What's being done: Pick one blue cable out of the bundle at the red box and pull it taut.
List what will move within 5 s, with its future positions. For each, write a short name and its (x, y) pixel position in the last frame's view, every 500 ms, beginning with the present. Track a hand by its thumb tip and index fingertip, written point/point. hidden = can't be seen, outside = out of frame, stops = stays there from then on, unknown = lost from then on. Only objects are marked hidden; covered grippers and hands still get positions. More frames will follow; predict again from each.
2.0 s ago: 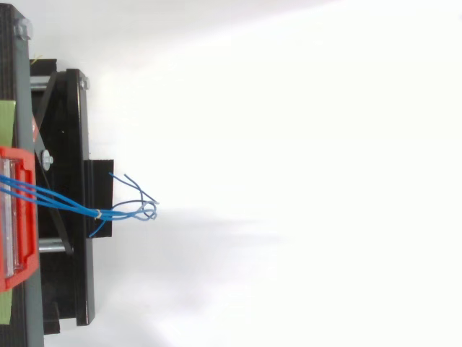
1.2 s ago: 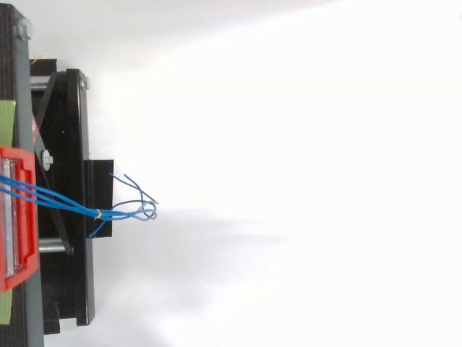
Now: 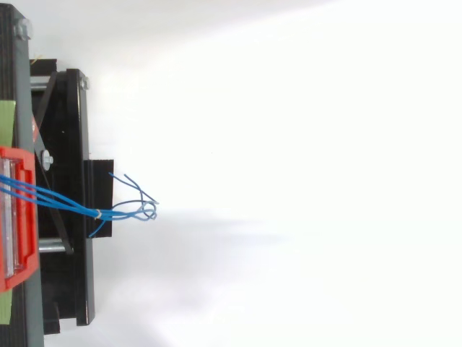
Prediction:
robot hand: outside (461, 188)/(458, 137) (461, 170)/(399, 124) (461, 166)/(313, 124) (406, 163)/(277, 123) (370, 158)/(251, 107) (257, 179)/(179, 134) (157, 215)/(101, 179) (139, 241)/(82, 206) (127, 254)/(76, 221) (117, 259)/(77, 229)

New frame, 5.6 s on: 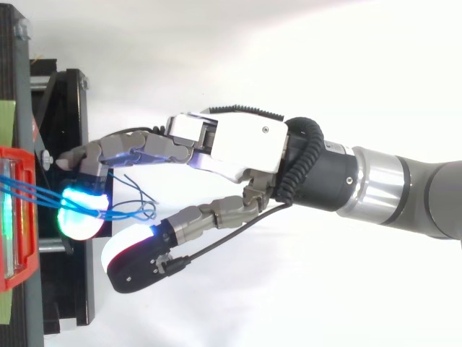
blue cable: (91, 211) (91, 211) (90, 211) (89, 211) (89, 211) (93, 211) (95, 210) (97, 208) (97, 209) (108, 218) (114, 208)
blue cable: (94, 210) (94, 210) (93, 210) (92, 210) (92, 210) (96, 210) (98, 210) (100, 207) (100, 209) (111, 219) (117, 209)
blue cable: (88, 213) (88, 213) (87, 212) (86, 212) (86, 212) (90, 213) (92, 212) (94, 210) (95, 210) (105, 220) (111, 211)
robot hand: (105, 265)/(78, 238) (106, 247)/(82, 222) (101, 235)/(78, 220) (97, 235)/(72, 225) (95, 241)/(70, 230) (96, 249)/(75, 241) (96, 243)/(79, 240) (95, 231)/(81, 236) (93, 233)/(80, 239) (100, 245)/(84, 249) (110, 235)/(96, 238)

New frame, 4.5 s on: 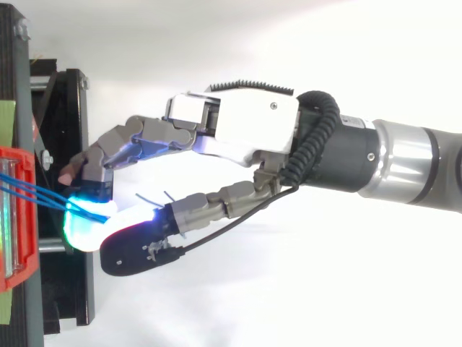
blue cable: (108, 218) (114, 208) (116, 200) (119, 196) (124, 194) (127, 192) (128, 192) (130, 191) stops
blue cable: (111, 219) (117, 209) (118, 201) (121, 197) (125, 196) (129, 195) (130, 194) (131, 194) stops
blue cable: (105, 220) (111, 211) (113, 203) (116, 199) (120, 198) (124, 197) (125, 196) (126, 196) stops
robot hand: (100, 245)/(84, 249) (110, 235)/(96, 238) (111, 226)/(99, 230) (117, 224)/(107, 226) (131, 233)/(113, 224) (141, 240)/(119, 223) (139, 237)/(119, 223) (136, 235)/(120, 224) (126, 231)/(120, 224) (125, 222)/(120, 225) (140, 241)/(124, 226)

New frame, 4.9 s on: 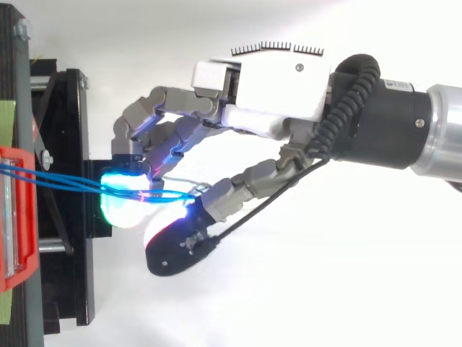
blue cable: (132, 192) (133, 193) (134, 192) (133, 191) (137, 191) (141, 189) (143, 183) (144, 185) (146, 187) (147, 190) (147, 190)
blue cable: (134, 195) (134, 195) (136, 194) (134, 194) (138, 194) (142, 192) (144, 187) (145, 188) (146, 189) (148, 194) (148, 194)
blue cable: (128, 197) (129, 198) (131, 197) (129, 196) (133, 196) (137, 194) (139, 189) (140, 190) (141, 192) (143, 195) (142, 195)
robot hand: (145, 247)/(124, 226) (120, 218)/(122, 227) (122, 223)/(123, 226) (120, 213)/(124, 223) (121, 212)/(125, 223) (126, 220)/(123, 221) (135, 231)/(124, 213) (131, 220)/(127, 214) (133, 219)/(130, 216) (151, 238)/(134, 220) (135, 230)/(133, 220)

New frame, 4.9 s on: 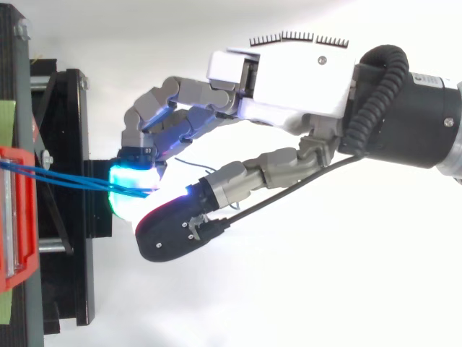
blue cable: (147, 194) (149, 193) (147, 195) (147, 192) (147, 194) (147, 196) (147, 198) (146, 200) (143, 202) (141, 204) (124, 224)
blue cable: (142, 195) (144, 195) (142, 196) (142, 194) (142, 195) (141, 199) (140, 204) (138, 206) (136, 206) (134, 207) (111, 224)
robot hand: (135, 231)/(132, 220) (134, 223)/(135, 220) (147, 246)/(135, 220) (133, 217)/(135, 220) (141, 234)/(135, 220) (145, 238)/(136, 220) (150, 241)/(137, 220) (149, 240)/(137, 221) (140, 230)/(136, 221) (131, 220)/(135, 222) (138, 236)/(130, 223)

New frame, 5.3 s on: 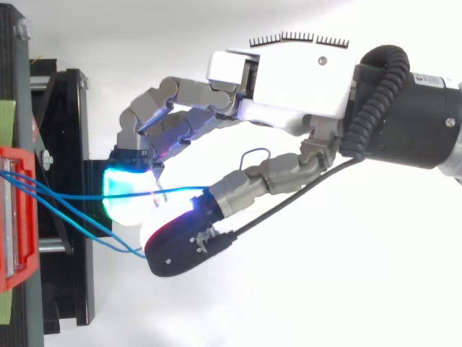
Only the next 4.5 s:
blue cable: (154, 192) (154, 192) (153, 191) (152, 189) (152, 189) (156, 192) (167, 184) (168, 181) (162, 182) (165, 184)
blue cable: (113, 236) (110, 234) (110, 236) (110, 236) (111, 234) (112, 227) (111, 209) (103, 222) (91, 253) (80, 234)
blue cable: (97, 235) (94, 236) (95, 235) (96, 234) (95, 230) (95, 223) (97, 211) (94, 217) (86, 234) (77, 228)
robot hand: (143, 245)/(128, 223) (134, 234)/(128, 224) (128, 218)/(129, 222) (124, 207)/(128, 221) (127, 210)/(130, 221) (137, 211)/(141, 219) (154, 201)/(160, 208) (146, 200)/(151, 209) (123, 207)/(123, 220) (127, 210)/(128, 220)

